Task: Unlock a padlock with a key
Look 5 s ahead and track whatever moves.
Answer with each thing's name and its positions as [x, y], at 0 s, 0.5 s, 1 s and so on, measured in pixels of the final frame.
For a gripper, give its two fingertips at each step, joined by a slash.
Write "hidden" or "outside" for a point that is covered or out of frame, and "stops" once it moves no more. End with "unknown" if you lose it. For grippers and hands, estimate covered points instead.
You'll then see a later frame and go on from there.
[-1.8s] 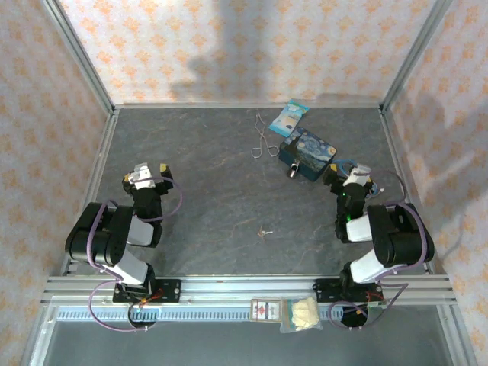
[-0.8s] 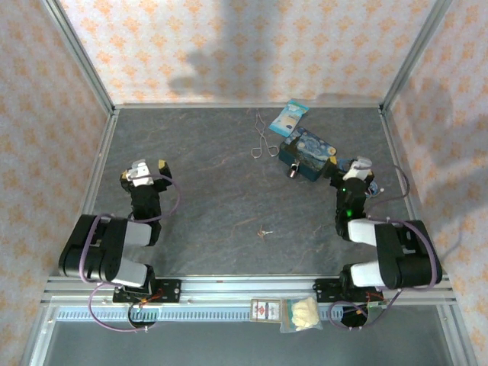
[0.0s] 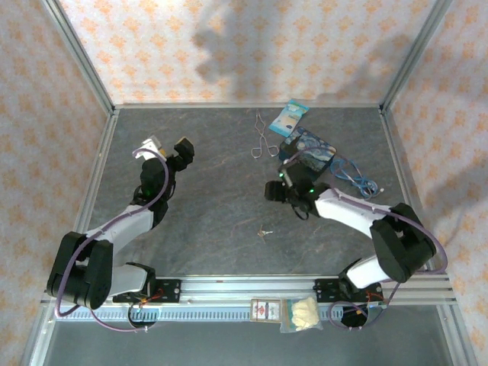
small keys on a ring: [264, 233] [264, 233] [264, 233] hidden hidden hidden hidden hidden hidden [244, 187] [244, 187]
robot's left gripper: [168, 145]/[189, 136] [170, 162]/[188, 150] [172, 164]/[189, 152] [170, 163]/[187, 151] [166, 163]/[183, 151] [163, 165]/[180, 153] [159, 166]/[176, 153] [173, 165]/[187, 156] [218, 177]/[222, 174] [238, 187]/[238, 186] [243, 189]/[244, 186]
robot's right gripper: [265, 193]/[282, 190] [257, 221]/[274, 218] [250, 234]/[265, 232] [256, 236]/[271, 235] [254, 229]/[269, 226] [255, 230]/[261, 228] [260, 230]/[260, 230] [247, 215]/[247, 215] [241, 195]/[241, 195] [240, 179]/[240, 179] [240, 180]/[240, 180]

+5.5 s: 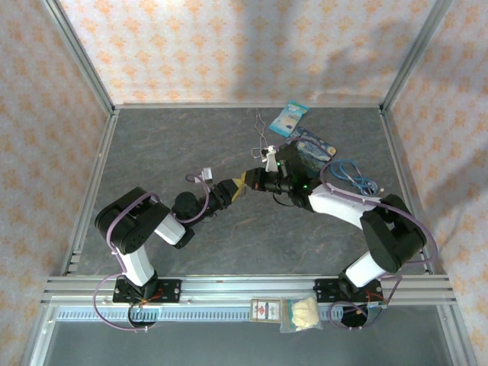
robot's left gripper: [245, 186]/[246, 183] [245, 186]/[246, 184] [245, 182]/[246, 181] [247, 182]/[248, 181] [249, 181]/[249, 181] [249, 185]/[249, 185] [245, 189]/[245, 189] [248, 190]/[248, 190] [248, 189]/[249, 189] [234, 162]/[235, 163] [244, 169]/[246, 171]
robot's right gripper: [239, 179]/[239, 179] [239, 180]/[239, 180] [238, 176]/[238, 176] [238, 173]/[238, 173] [238, 172]/[238, 172] [240, 162]/[246, 159] [241, 180]/[244, 177] [239, 184]/[241, 182] [241, 183]/[241, 183] [243, 186]/[243, 186] [240, 183]/[240, 183]

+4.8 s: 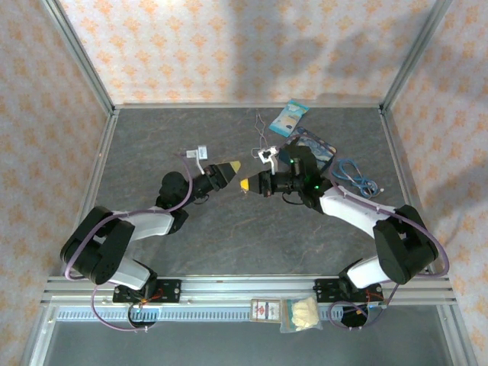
small keys on a ring: [244, 190] [242, 185] [240, 184] [233, 185] [230, 186] [225, 183] [217, 176] [206, 169] [203, 164] [214, 159] [228, 161]
blue Starry Night tin box: [307, 153] [307, 153] [307, 153] [307, 153] [307, 153] [305, 158] [291, 173] [256, 179] [230, 172] [224, 172] [223, 172]
small metal padlock: hidden hidden hidden [293, 170] [293, 170] [292, 176] [281, 194] [256, 203] [237, 195] [232, 194] [231, 194]
robot's left gripper: [240, 164]/[242, 166] [245, 172]/[245, 172] [243, 171]/[243, 171] [234, 175]/[234, 175] [232, 176]/[232, 176] [228, 173]/[228, 173] [222, 164]/[222, 164] [205, 153]/[205, 153] [197, 156]/[197, 156] [213, 150]/[213, 150] [230, 151]/[230, 151]
robot's right gripper: [241, 186]/[241, 186] [239, 181]/[239, 181] [242, 180]/[247, 173] [299, 140]/[325, 145] [309, 148]/[332, 157] [308, 153]/[324, 160] [304, 179]/[316, 183] [265, 180]/[275, 178] [232, 166]/[241, 161] [236, 155]/[246, 146] [229, 165]/[230, 159]

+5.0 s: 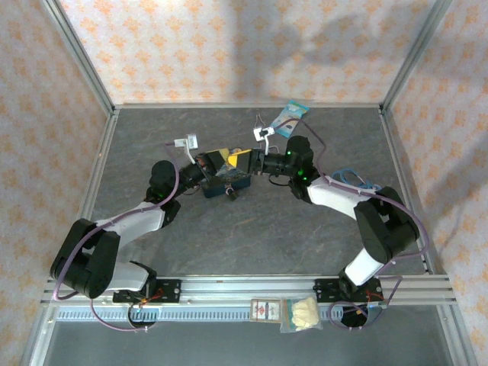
small keys on a ring: [228, 161] [228, 162] [228, 162] [233, 171] [240, 182] [245, 186] [246, 180] [247, 175] [250, 174] [254, 174] [255, 177]
robot's left gripper: [230, 151]/[230, 151] [229, 147]/[229, 147] [229, 150]/[229, 150] [213, 154]/[220, 154] [220, 186]/[226, 181] [235, 178]/[236, 174] [243, 176]/[243, 174] [246, 173]/[246, 172] [243, 167]/[243, 167] [251, 172]/[251, 172] [253, 174]/[253, 174]
robot's right gripper: [229, 165]/[230, 159] [228, 168]/[229, 164] [228, 167]/[228, 166] [231, 169]/[231, 169] [247, 184]/[247, 184] [248, 183]/[248, 183] [248, 176]/[248, 176] [248, 174]/[248, 174] [251, 170]/[255, 168] [254, 172]/[257, 168] [252, 178]/[254, 174]

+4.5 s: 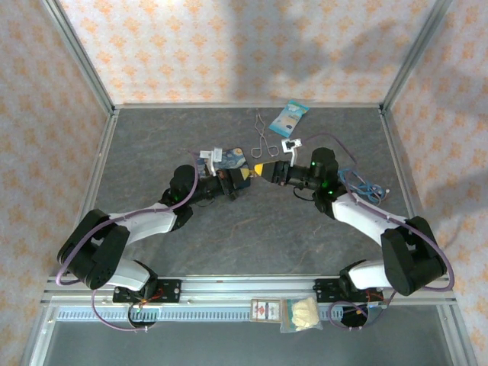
small keys on a ring: [254, 174] [255, 177] [255, 180] [254, 177] [254, 176] [261, 177] [265, 177] [265, 177] [265, 178] [257, 186] [248, 194]
small metal padlock: [231, 194] [231, 194] [231, 194] [231, 194] [231, 194] [231, 194] [231, 194] [232, 193] [235, 191] [233, 185] [231, 178]
robot's left gripper: [251, 172]/[251, 172] [253, 174]/[253, 174] [253, 175]/[253, 175] [253, 173]/[253, 173] [233, 167]/[239, 167] [224, 197]/[234, 193] [232, 196]/[241, 192] [235, 191]/[244, 186] [242, 189]/[243, 188] [234, 185]/[234, 185] [236, 181]/[237, 180]
robot's right gripper: [254, 172]/[257, 168] [252, 178]/[254, 174] [254, 178]/[256, 175] [252, 180]/[252, 179] [253, 180]/[253, 180] [260, 182]/[260, 182] [265, 182]/[265, 182] [265, 182]/[265, 182] [264, 184]/[264, 184] [261, 198]/[261, 198] [247, 202]/[247, 202]

